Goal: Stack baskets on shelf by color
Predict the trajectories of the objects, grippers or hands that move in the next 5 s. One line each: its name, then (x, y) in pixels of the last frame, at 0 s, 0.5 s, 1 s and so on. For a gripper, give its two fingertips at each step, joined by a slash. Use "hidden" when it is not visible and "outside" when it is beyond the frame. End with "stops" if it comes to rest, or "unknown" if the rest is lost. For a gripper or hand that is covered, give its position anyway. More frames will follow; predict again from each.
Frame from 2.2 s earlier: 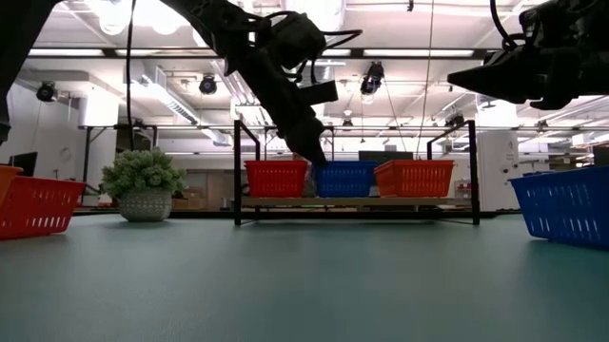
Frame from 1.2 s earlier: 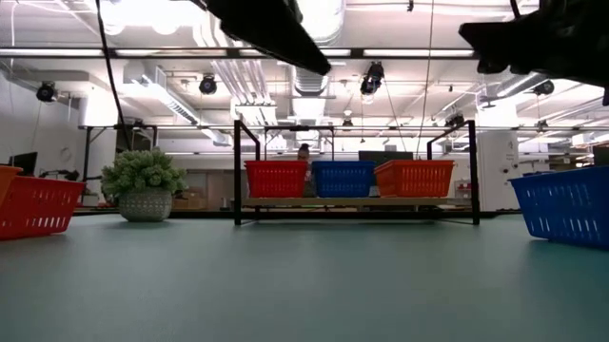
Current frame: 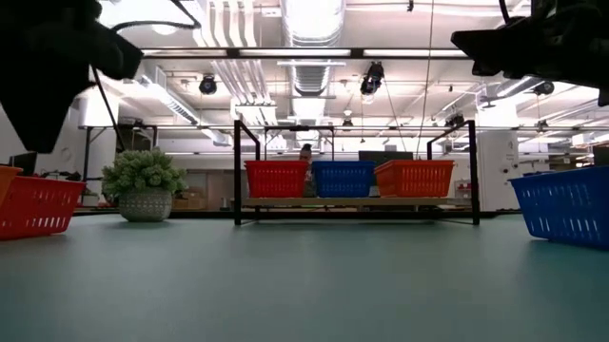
red plastic basket: (27, 206) (37, 193) (47, 179) (97, 153) (207, 108) (282, 91) (289, 117) (281, 138) (278, 148) (275, 159) (275, 165)
robot's left gripper: (35, 145)/(42, 146) (32, 186)/(40, 189) (33, 197)/(34, 198) (116, 107)/(116, 107) (238, 28)/(238, 28) (273, 84)/(273, 84) (282, 115)/(282, 115) (276, 131)/(276, 131) (272, 145)/(272, 145) (272, 152)/(272, 152) (271, 153)/(270, 154)

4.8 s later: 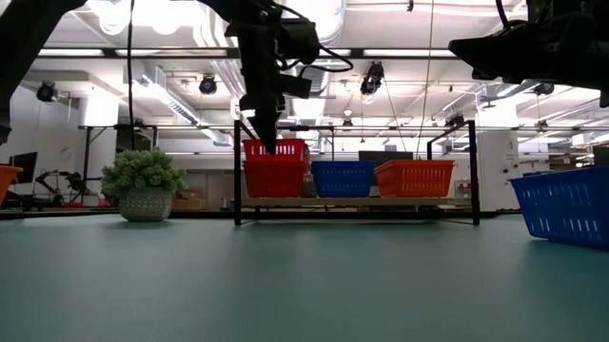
red plastic basket: (276, 160) (274, 172) stops
blue plastic basket: (579, 206) (579, 206) (579, 206) (579, 206) (579, 206) (579, 206) (579, 206) (579, 206) (579, 206) (557, 195) (446, 127)
robot's left gripper: (271, 153)/(271, 153) (272, 137)/(270, 138) (306, 63)/(304, 61) outside outside outside outside outside stops
robot's right gripper: (448, 34)/(448, 34) (448, 37)/(448, 37) (445, 46)/(445, 46) (444, 5)/(444, 5) outside (501, 33)/(501, 34) (572, 59)/(575, 64) (537, 140)/(560, 146) (552, 200)/(563, 197) (564, 187)/(564, 187) (440, 88)/(440, 88)

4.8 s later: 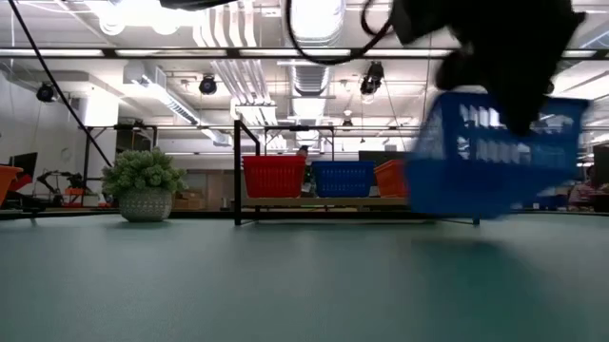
blue plastic basket: (495, 154) (374, 87) (352, 124) (350, 133) (347, 142) (345, 153) (343, 171) stops
robot's right gripper: (518, 118)/(518, 118) (381, 73)/(381, 73) (355, 118)/(355, 118) (354, 143)/(354, 143) (342, 141)/(342, 141) (345, 148)/(345, 148) (342, 141)/(341, 139) (329, 147)/(329, 147) (335, 164)/(335, 164) (344, 163)/(344, 163) (343, 137)/(343, 137)

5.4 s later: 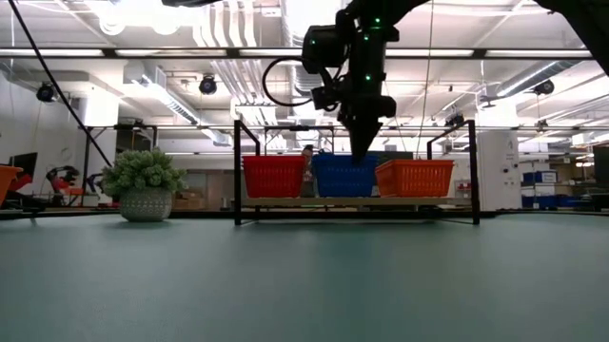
orange plastic basket: (0, 201) (0, 201) (0, 201) (0, 201) (1, 201) (29, 203) (156, 206) (231, 204) (232, 207) (232, 207) (231, 200)
robot's left gripper: outside outside outside (60, 80)/(68, 62) outside outside (209, 185)/(209, 185) (251, 184)/(250, 183) (273, 132)/(263, 127) (268, 3)/outside (219, 8)/(212, 1)
robot's right gripper: (351, 161)/(351, 161) (339, 129)/(339, 129) (317, 29)/(317, 29) (362, 29)/(362, 29) (366, 37)/(366, 37) (367, 43)/(367, 43) (373, 58)/(373, 58) (396, 50)/(393, 52) (397, 24)/(385, 40) (341, 17)/(333, 33) (244, 81)/(244, 90)

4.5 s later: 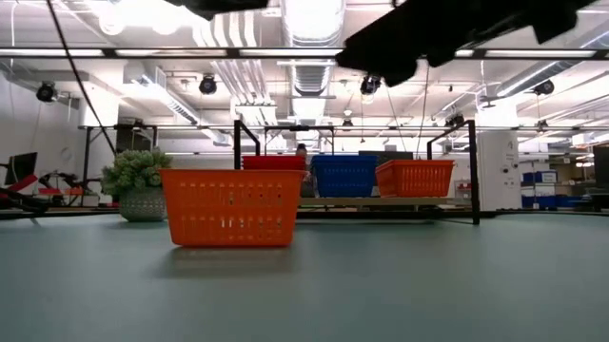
orange plastic basket: (232, 207) (231, 200) (230, 193) (242, 184) (303, 170) (365, 155) (413, 146) (413, 157) (414, 169) (414, 175) (414, 175)
robot's left gripper: (268, 3)/outside (219, 8)/(212, 1) outside outside outside outside outside stops
robot's right gripper: (341, 17)/(333, 33) (244, 81)/(244, 90) (198, 160)/(199, 162) (242, 121)/(242, 121) (347, 59)/(347, 59) (400, 95)/(400, 95) (414, 128)/(414, 128) (414, 142)/(413, 142) (421, 128)/(418, 129) (358, 109)/(358, 110) (336, 157)/(336, 157)

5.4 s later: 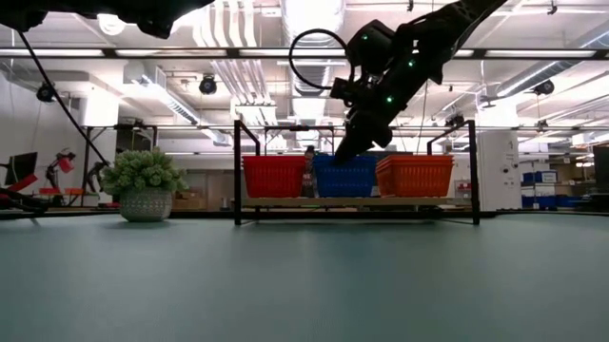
robot's left gripper: outside (206, 21)/(199, 17) (187, 62)/(186, 61) (164, 94)/(164, 94) (146, 95)/(146, 95) (129, 97)/(129, 97) (137, 86)/(137, 86) stops
robot's right gripper: (326, 157)/(326, 157) (322, 127)/(322, 127) (397, 73)/(397, 73) (441, 76)/(441, 76) (460, 76)/(460, 76) (468, 86)/(468, 86) (465, 90)/(465, 90) stops

